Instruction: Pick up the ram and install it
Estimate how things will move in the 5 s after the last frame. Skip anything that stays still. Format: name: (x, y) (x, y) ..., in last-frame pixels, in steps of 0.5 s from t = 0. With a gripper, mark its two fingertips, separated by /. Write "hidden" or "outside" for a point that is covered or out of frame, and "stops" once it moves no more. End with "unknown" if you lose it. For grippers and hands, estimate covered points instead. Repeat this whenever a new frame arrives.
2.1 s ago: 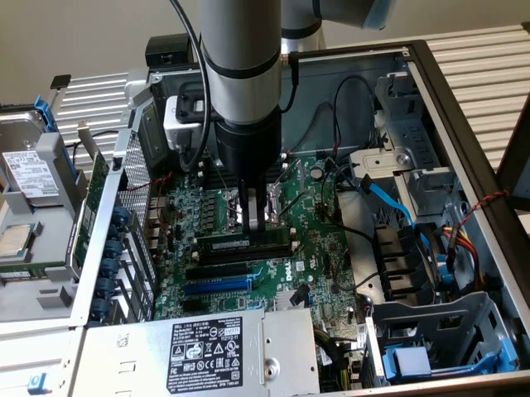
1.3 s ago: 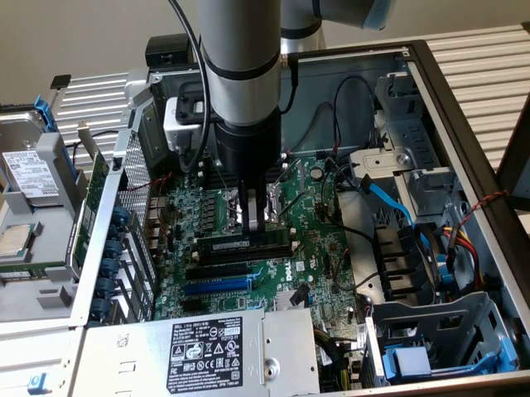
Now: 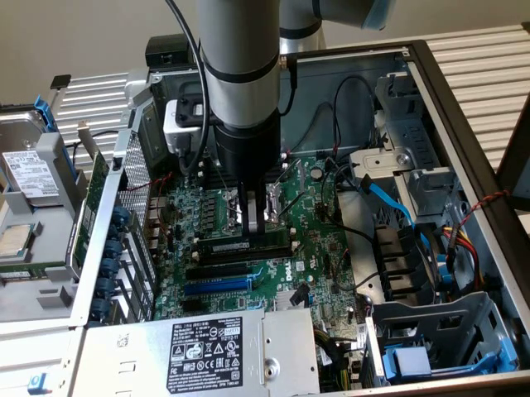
black robot gripper: (256, 244)/(256, 241) (256, 245)/(256, 242) (256, 245)/(256, 243) (256, 246)/(256, 243) (256, 247)/(256, 245) (256, 249)/(255, 242) (255, 248)/(254, 238) (254, 243)/(252, 234) stops

